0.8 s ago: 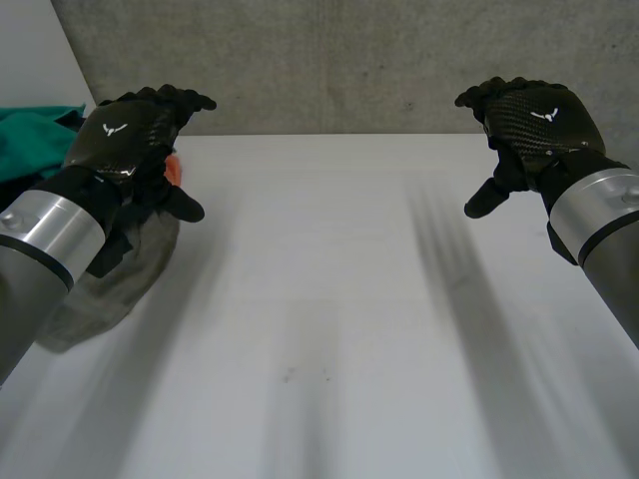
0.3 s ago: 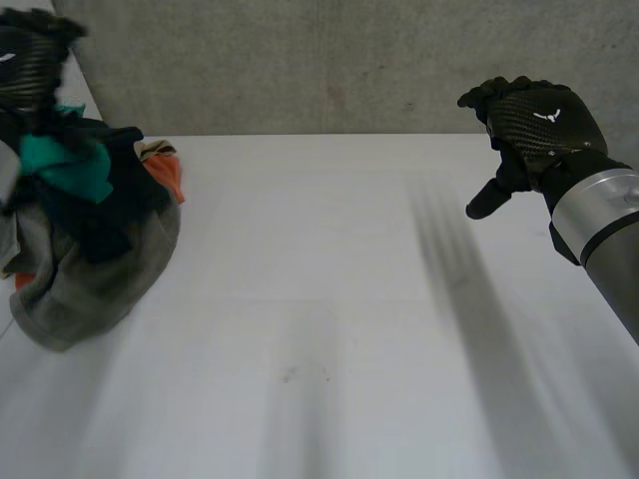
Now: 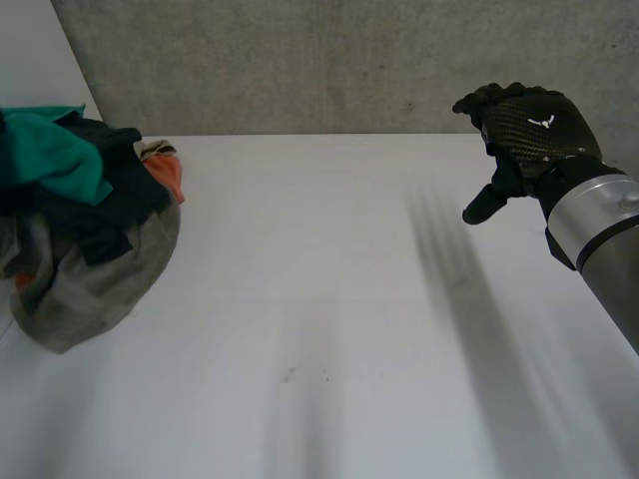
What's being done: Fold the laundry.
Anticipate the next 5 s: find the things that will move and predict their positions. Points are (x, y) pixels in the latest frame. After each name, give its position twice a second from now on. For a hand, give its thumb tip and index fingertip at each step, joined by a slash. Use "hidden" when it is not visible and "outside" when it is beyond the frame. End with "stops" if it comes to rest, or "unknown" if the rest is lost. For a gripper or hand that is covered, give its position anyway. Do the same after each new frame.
green towel: (48, 152) (130, 68) (251, 199) (313, 272) (336, 265) (387, 260) (417, 254) (425, 245) (433, 236) (429, 260) (419, 289)
dark navy garment: (88, 190) (105, 175) (147, 225) (173, 252) (176, 244) (161, 214) (124, 174) (97, 172) (70, 170) (68, 181) (75, 192)
left robot hand: outside (85, 80)/(88, 25) (173, 181)/(188, 95) (203, 236)/(215, 162) (183, 223)/(190, 184) (139, 153)/(149, 120) (104, 89)/(113, 54) (194, 167)/(209, 125) (284, 246)/(304, 197) (283, 237)/(305, 182) (292, 271)/(326, 197)
right robot hand: (467, 219)/(454, 110) (468, 222)/(455, 115) (466, 263)/(436, 165) (417, 302)/(380, 219) (430, 281)/(404, 223) (505, 240)/(487, 200) (524, 224)/(506, 183) (520, 206)/(497, 155) (516, 188)/(488, 127) (517, 183)/(491, 135) (501, 204)/(479, 170)

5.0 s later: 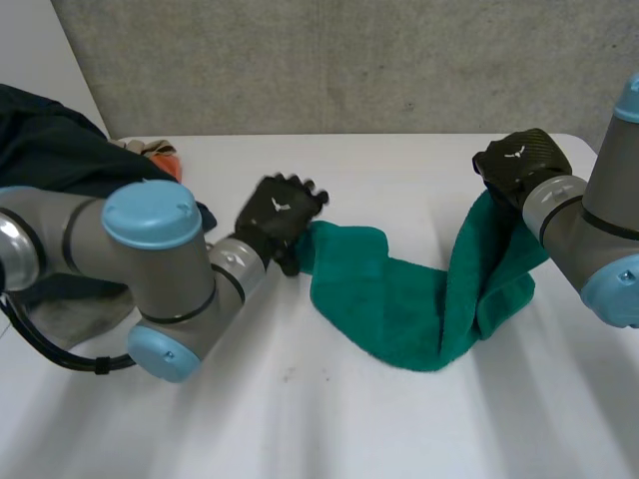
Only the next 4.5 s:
green towel: (419, 289) (424, 291) (437, 287) (444, 290) (434, 283) (415, 267) (411, 261) (431, 197) (466, 181) (500, 166)
left robot hand: (292, 271)/(326, 197) (334, 311)/(370, 255) (330, 281)/(361, 233) (311, 270)/(340, 224) (285, 256)/(310, 208) (276, 231)/(293, 184) (252, 233)/(269, 184) (219, 164)/(238, 111) (245, 193)/(262, 127) (271, 222)/(287, 143)
right robot hand: (501, 204)/(479, 170) (519, 216)/(494, 170) (530, 219)/(506, 173) (543, 223)/(518, 181) (542, 218)/(519, 168) (523, 242)/(502, 172) (530, 282)/(504, 222) (600, 155)/(572, 104) (572, 118)/(548, 67) (545, 80)/(524, 30)

